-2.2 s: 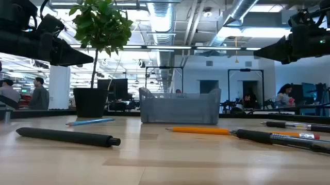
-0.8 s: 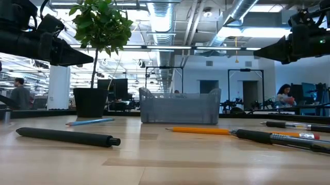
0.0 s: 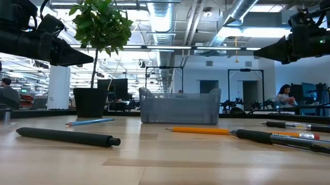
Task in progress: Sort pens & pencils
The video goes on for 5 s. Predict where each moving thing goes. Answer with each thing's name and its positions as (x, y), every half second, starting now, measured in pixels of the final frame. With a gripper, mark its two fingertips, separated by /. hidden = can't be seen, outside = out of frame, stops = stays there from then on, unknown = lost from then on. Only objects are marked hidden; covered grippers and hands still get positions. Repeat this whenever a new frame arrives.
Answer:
robot's right gripper: (254, 54)/(254, 54) (254, 54)/(254, 54) (254, 54)/(254, 54) (254, 53)/(254, 53) (254, 52)/(254, 52) (254, 46)/(254, 51) (254, 39)/(255, 47) (256, 7)/(253, 18) (254, 13)/(254, 29) (280, 52)/(286, 64) (313, 88)/(320, 93)

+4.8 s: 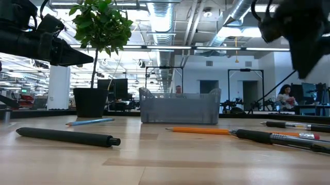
clear pen with black grip: (298, 126) (298, 126) (298, 126) (298, 126) (298, 126) (297, 126) (297, 126) (296, 126) (296, 126) (291, 124) (271, 105)
robot's right gripper: (297, 70)/(304, 79) (322, 103)/(329, 108) outside outside (329, 134)/outside outside outside outside outside (321, 132)/(323, 132) (296, 112)/(298, 111)

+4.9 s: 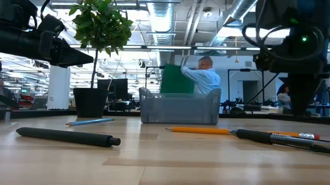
clear pen with black grip: (274, 109) (246, 81) (204, 67) (188, 64) (187, 97) hidden hidden hidden hidden hidden hidden
robot's right gripper: (298, 115)/(300, 114) (260, 82)/(262, 81) (211, 74)/(212, 73) (196, 72)/(197, 72) (195, 103)/(196, 102) (195, 106)/(197, 105) (196, 80)/(198, 81) (222, 37)/(223, 42) (264, 30)/(261, 42) outside/(323, 99) outside

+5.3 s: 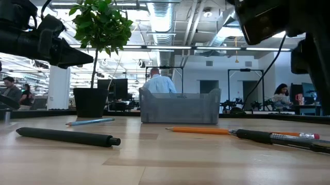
smoky gel pen with black grip: (285, 140) (286, 132) (281, 139) (279, 138) (279, 138) (279, 138) (279, 138) (278, 138) (277, 137) (276, 137) (259, 124)
robot's right gripper: outside outside outside outside outside/(329, 156) (320, 162)/(313, 158) (284, 156)/(279, 154) (255, 151)/(252, 149) (238, 155)/(236, 153) (240, 155)/(238, 154) (218, 124)/(217, 124)

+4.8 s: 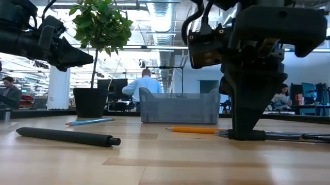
smoky gel pen with black grip: (275, 136) (235, 107) (196, 77) (186, 79) (183, 88) hidden hidden hidden hidden hidden hidden
orange pencil: (241, 133) (238, 132) (234, 132) stops
robot's left gripper: (93, 62)/(92, 60) (93, 62)/(92, 60) (93, 62)/(92, 60) (93, 62)/(92, 60) (93, 62)/(92, 60) (93, 62)/(92, 60) (93, 62)/(92, 60) (93, 62)/(92, 59) (89, 50)/(84, 44) (92, 34)/(87, 27) (90, 40)/(85, 32)
robot's right gripper: (234, 140)/(233, 140) (197, 91)/(196, 91) (178, 76)/(178, 76) (174, 77)/(175, 76) (172, 85)/(173, 85) (176, 99)/(177, 99) (177, 99)/(179, 98) (182, 57)/(184, 59) (206, 44)/(206, 48) (231, 60)/(232, 64) (230, 65)/(232, 67)

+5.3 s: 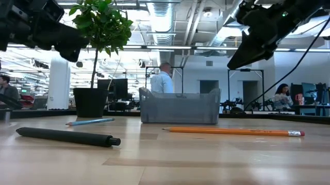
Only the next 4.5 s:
matte black pen: (68, 137) (68, 137) (68, 137) (68, 137) (68, 137) (68, 137) (68, 137) (73, 136) (89, 129) (128, 95)
robot's left gripper: (89, 40)/(82, 33) (100, 47)/(90, 41) (98, 92)/(83, 91) (81, 83)/(57, 78) (65, 120)/(39, 121) (59, 142)/(33, 145) (62, 142)/(37, 146) (60, 142)/(52, 144) (70, 135)/(67, 136) (110, 96)/(109, 97)
robot's right gripper: (228, 66)/(230, 68) (226, 69)/(228, 70) (229, 71)/(231, 72) stops

